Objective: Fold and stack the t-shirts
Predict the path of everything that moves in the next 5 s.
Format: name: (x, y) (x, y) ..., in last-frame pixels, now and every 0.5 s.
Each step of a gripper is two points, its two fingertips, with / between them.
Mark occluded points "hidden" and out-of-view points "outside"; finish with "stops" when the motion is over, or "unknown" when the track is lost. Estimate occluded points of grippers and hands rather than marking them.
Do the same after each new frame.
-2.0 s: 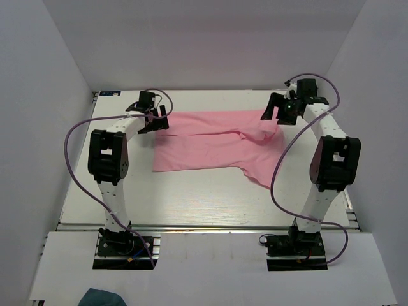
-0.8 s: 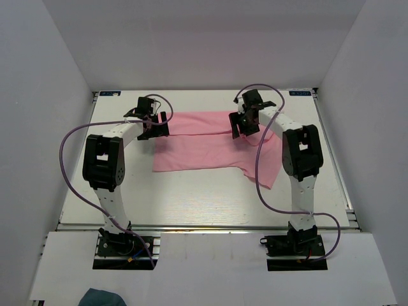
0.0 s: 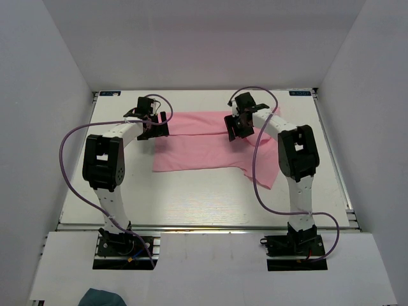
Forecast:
robot's left gripper: (149, 138)/(166, 135) (149, 137)/(167, 134) (149, 137)/(167, 133) (149, 136)/(167, 134) (150, 136)/(168, 134) (156, 124)/(173, 122) (165, 124)/(181, 122) (165, 124)/(180, 122) (163, 124)/(179, 122) stops
robot's right gripper: (230, 140)/(241, 137) (239, 138)/(248, 136) (246, 138)/(246, 138) (247, 139)/(247, 139) (233, 146)/(248, 142) (258, 143)/(271, 144) (263, 142)/(273, 146) (267, 147)/(273, 150) (272, 143)/(272, 143) (274, 139)/(276, 140) (269, 126)/(284, 132)

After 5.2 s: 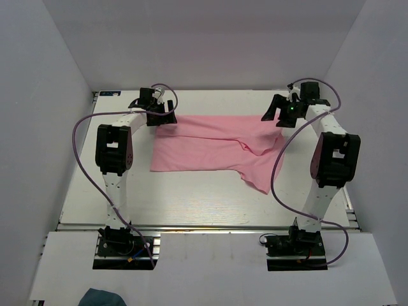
pink t-shirt: (222, 146) (222, 145) (222, 142) (222, 142) (222, 142) (222, 142) (221, 141) (219, 140) stops
robot's left gripper: (160, 124)/(176, 122) (160, 124)/(176, 122) (153, 122)/(170, 120) (141, 171)/(160, 165) (148, 179)/(164, 174) (158, 169)/(158, 169) (160, 166)/(160, 166) (164, 144)/(164, 144) (147, 168)/(165, 163) (156, 166)/(156, 166) (160, 151)/(160, 151)
robot's right gripper: (262, 120)/(276, 125) (258, 127)/(270, 135) (262, 121)/(277, 123) (256, 175)/(274, 175) (252, 179)/(271, 179) (254, 185)/(273, 185) (261, 179)/(261, 179) (258, 152)/(258, 152) (256, 154)/(256, 154) (256, 156)/(256, 156) (260, 151)/(260, 151)

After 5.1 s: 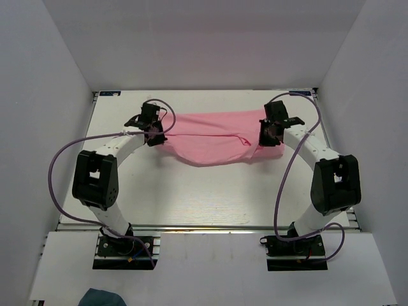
pink t-shirt: (221, 136) (220, 131) (220, 129) (219, 128) (219, 128) (218, 129) (214, 146) (210, 160) stops
robot's left gripper: (161, 143)/(161, 143) (157, 130)/(157, 130) (159, 125)/(160, 125) (149, 125)/(166, 119) (160, 119)/(176, 114) (162, 144)/(179, 141) (203, 205)/(218, 212) (190, 170)/(210, 175) (154, 159)/(174, 154) (151, 166)/(171, 160) (152, 166)/(171, 160)
robot's right gripper: (262, 145)/(262, 145) (268, 131)/(268, 131) (266, 125)/(266, 125) (256, 116)/(272, 117) (253, 128)/(270, 130) (246, 118)/(262, 121) (212, 111)/(226, 112) (212, 100)/(227, 98) (207, 124)/(222, 122) (197, 136)/(210, 133) (206, 138)/(220, 134)

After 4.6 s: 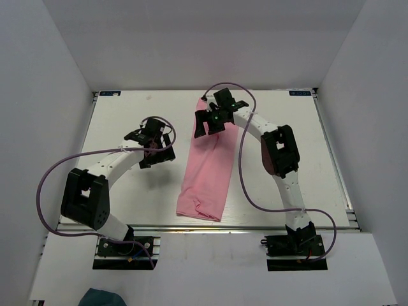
pink t-shirt: (210, 160) (210, 160) (211, 159) (214, 152) (217, 144) (217, 144) (217, 144) (217, 144) (218, 134) (219, 125) (219, 120)
robot's left gripper: (151, 166)/(170, 160) (153, 166)/(172, 161) (159, 169)/(178, 166) (167, 167)/(185, 165) (181, 174)/(197, 175) (186, 189)/(201, 192) (194, 193)/(201, 194) (198, 196)/(198, 196) (204, 181)/(204, 181) (208, 146)/(208, 146) (208, 121)/(208, 121)
robot's right gripper: (196, 136)/(209, 134) (208, 137)/(223, 134) (212, 146)/(229, 144) (213, 135)/(230, 134) (215, 143)/(230, 140) (226, 184)/(241, 183) (224, 193)/(236, 194) (229, 194)/(229, 194) (229, 181)/(229, 181) (231, 146)/(231, 146) (233, 123)/(233, 123)

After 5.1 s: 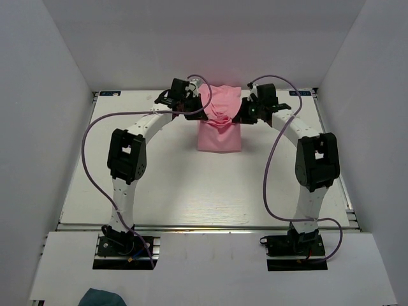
pink t-shirt: (219, 119) (220, 117) (220, 117) (220, 117) (220, 117) (220, 118) (222, 129) (223, 141) (221, 141) (220, 134) (219, 132)
robot's left gripper: (207, 119)/(207, 119) (206, 120)/(206, 120) (198, 115)/(212, 112) (192, 118)/(207, 116) (193, 142)/(208, 142) (201, 147)/(205, 147) (204, 159)/(204, 159) (206, 159)/(206, 159) (205, 138)/(205, 138) (199, 119)/(199, 119) (200, 116)/(205, 114)
robot's right gripper: (234, 121)/(234, 121) (234, 116)/(234, 116) (228, 115)/(241, 118) (231, 112)/(244, 114) (235, 142)/(248, 144) (236, 146)/(239, 146) (240, 150)/(240, 150) (248, 161)/(248, 161) (245, 139)/(245, 139) (239, 121)/(239, 121) (237, 116)/(240, 117)

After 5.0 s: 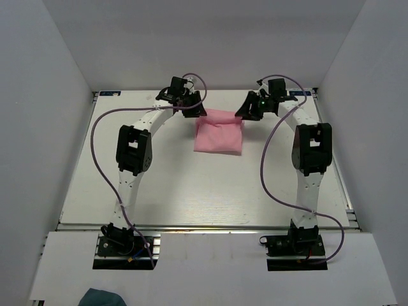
pink t-shirt: (219, 132) (219, 132) (219, 132) (219, 132) (220, 133) (220, 133) (215, 132) (168, 123) (128, 114) (121, 112) (120, 112)
robot's left gripper: (199, 116)/(207, 114) (191, 114)/(207, 113) (192, 126)/(207, 126) (195, 127)/(208, 126) (201, 128)/(203, 128) (203, 130)/(203, 130) (199, 130)/(200, 130) (152, 116)/(153, 116) (112, 100)/(113, 100) (102, 98)/(107, 99) (97, 98)/(116, 99)
robot's right gripper: (236, 115)/(242, 118) (233, 110)/(244, 116) (223, 113)/(230, 117) (226, 123)/(232, 129) (228, 116)/(235, 118) (226, 142)/(232, 147) (230, 141)/(235, 146) (234, 130)/(242, 131) (236, 132)/(246, 134) (237, 134)/(248, 136) (237, 135)/(248, 137)

